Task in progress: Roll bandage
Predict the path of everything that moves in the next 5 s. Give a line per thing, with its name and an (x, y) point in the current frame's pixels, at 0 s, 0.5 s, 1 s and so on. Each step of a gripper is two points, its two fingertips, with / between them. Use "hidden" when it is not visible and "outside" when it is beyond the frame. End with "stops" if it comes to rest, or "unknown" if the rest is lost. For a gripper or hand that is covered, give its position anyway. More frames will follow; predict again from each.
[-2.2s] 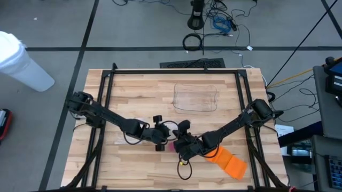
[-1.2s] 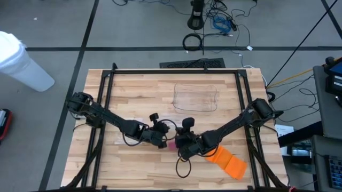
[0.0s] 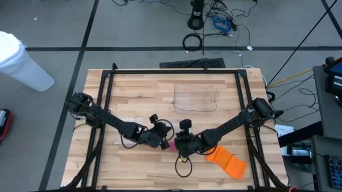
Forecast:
pink rolled bandage: (177, 146) (177, 146) (177, 148) (180, 157) (180, 160) (178, 158) (178, 155) (178, 153) (178, 152) (181, 141) (181, 136)
robot's left gripper: (172, 127)/(172, 127) (172, 125)/(172, 125) (171, 126)/(171, 126) (168, 126)/(168, 126) (168, 125)/(168, 125) (169, 131)/(169, 131) stops
robot's right gripper: (177, 134)/(177, 134) (178, 139)/(178, 139) (176, 145)/(176, 141) (178, 155)/(177, 145) (178, 147)/(179, 137) (183, 165)/(183, 154) (184, 161)/(183, 152) (183, 156)/(182, 146) (183, 154)/(183, 149) (184, 143)/(186, 139) (183, 139)/(185, 136)

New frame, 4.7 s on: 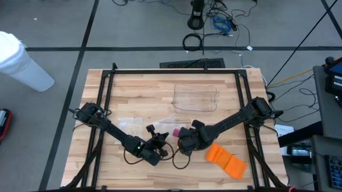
pink rolled bandage: (182, 135) (180, 136) (180, 136) (180, 135) (179, 136) (177, 135) (171, 133) (173, 140) (174, 145) (170, 146) (169, 146)
clear zip bag: (170, 131) (169, 128) (169, 129) (170, 129) (169, 128) (168, 128) (169, 129) (172, 137) (175, 144) (173, 146) (172, 146)
robot's left gripper: (169, 133)/(169, 133) (170, 132)/(170, 132) (174, 136)/(174, 136) (174, 135)/(174, 135) (175, 135)/(175, 135) (173, 136)/(173, 136) (173, 137)/(173, 137) (174, 144)/(174, 144) (173, 151)/(173, 151) (167, 144)/(167, 144) (165, 143)/(165, 143)
robot's right gripper: (186, 139)/(188, 135) (183, 140)/(184, 136) (186, 139)/(187, 136) (185, 143)/(186, 140) (183, 140)/(184, 137) (181, 137)/(183, 134) (175, 136)/(177, 131) (180, 146)/(182, 137) (191, 151)/(191, 140) (183, 156)/(183, 146) (183, 150)/(185, 141)

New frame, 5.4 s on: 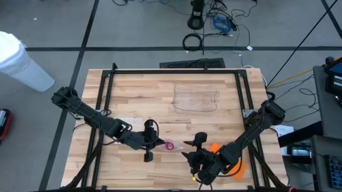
pink rolled bandage: (169, 146) (169, 145) (179, 143) (175, 156) (179, 165) (181, 169) (181, 169) (182, 167) (177, 149) (176, 144) (178, 143)
clear zip bag: (172, 146) (172, 145) (179, 145) (177, 158) (183, 166) (185, 169) (185, 170) (186, 168) (180, 149) (179, 143) (178, 141)
robot's left gripper: (165, 142)/(165, 142) (166, 141)/(166, 141) (162, 157)/(161, 161) (166, 145)/(165, 149) (169, 140)/(168, 144) (178, 147)/(176, 150) (182, 149)/(181, 152) (177, 150)/(176, 153) (173, 145)/(172, 148) (168, 133)/(167, 136) (166, 151)/(165, 154)
robot's right gripper: (182, 151)/(184, 141) (182, 145)/(182, 144) (187, 141)/(187, 141) (185, 149)/(185, 149) (195, 152)/(194, 144) (200, 159)/(203, 151) (200, 167)/(204, 161) (191, 174)/(192, 171) (183, 146)/(183, 146) (182, 131)/(182, 131) (187, 138)/(189, 136)

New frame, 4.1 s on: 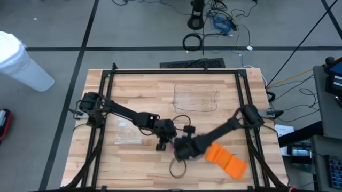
pink rolled bandage: (175, 145) (177, 144) (178, 143) (180, 142) (176, 145) (175, 148) (176, 145) (176, 140) (178, 136) (180, 133) (183, 130)
clear zip bag: (179, 144) (179, 143) (178, 141) (178, 140) (174, 141) (173, 143) (173, 141) (174, 140) (175, 137) (176, 133) (177, 130)
robot's left gripper: (172, 138)/(171, 141) (167, 135)/(166, 138) (166, 152)/(165, 155) (168, 145)/(166, 148) (163, 125)/(163, 128) (163, 123)/(163, 127) (168, 118)/(167, 122) (169, 114)/(169, 117) (163, 112)/(163, 116) (166, 120)/(165, 123) (164, 131)/(163, 134)
robot's right gripper: (181, 140)/(181, 140) (183, 131)/(183, 131) (188, 138)/(191, 135) (190, 134)/(196, 129) (185, 136)/(188, 133) (186, 137)/(186, 137) (185, 133)/(185, 133) (185, 131)/(185, 131) (189, 125)/(189, 125) (190, 125)/(190, 125) (191, 122)/(191, 122)

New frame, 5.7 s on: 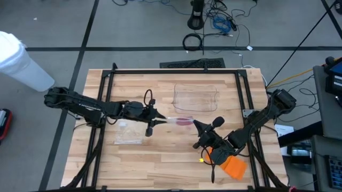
pink rolled bandage: (185, 121) (185, 126) (184, 130) (183, 129) (183, 129) (181, 128) (176, 131) (173, 132) (172, 130) (168, 138) (170, 135)
clear zip bag: (180, 121) (179, 125) (179, 128) (178, 128) (178, 128) (178, 127) (175, 130) (175, 130) (173, 128) (169, 134) (171, 132)
robot's left gripper: (167, 119)/(167, 122) (166, 117)/(166, 120) (165, 122)/(163, 128) (167, 121)/(166, 127) (169, 122)/(168, 128) (169, 125)/(168, 126) (167, 127)/(167, 127) (167, 126)/(167, 126) (168, 124)/(168, 124) (165, 130)/(165, 130) (165, 128)/(165, 128)
robot's right gripper: (194, 120)/(194, 120) (194, 122)/(194, 122) (193, 123)/(193, 123) (192, 124)/(192, 124) (192, 123)/(192, 123) (192, 123)/(192, 123) (187, 130)/(188, 128) (178, 136)/(180, 129) (170, 126)/(171, 120) (165, 129)/(166, 123) (163, 130)/(164, 124)

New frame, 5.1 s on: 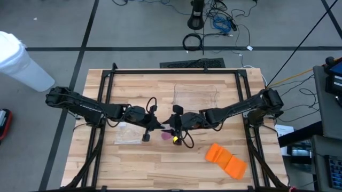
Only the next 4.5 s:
pink rolled bandage: (170, 134) (169, 134) (169, 133) (166, 134) (160, 135) (160, 135) (164, 133) stops
clear zip bag: (171, 132) (171, 131) (170, 131) (168, 131) (163, 132) (162, 133) (166, 131) stops
robot's right gripper: (162, 129)/(162, 123) (162, 127)/(162, 121) (164, 127)/(164, 123) (165, 124)/(165, 124) (171, 129)/(171, 129) (175, 136)/(175, 135) (183, 141)/(183, 141) (186, 138)/(189, 133) (185, 137)/(189, 130) (178, 134)/(180, 128)

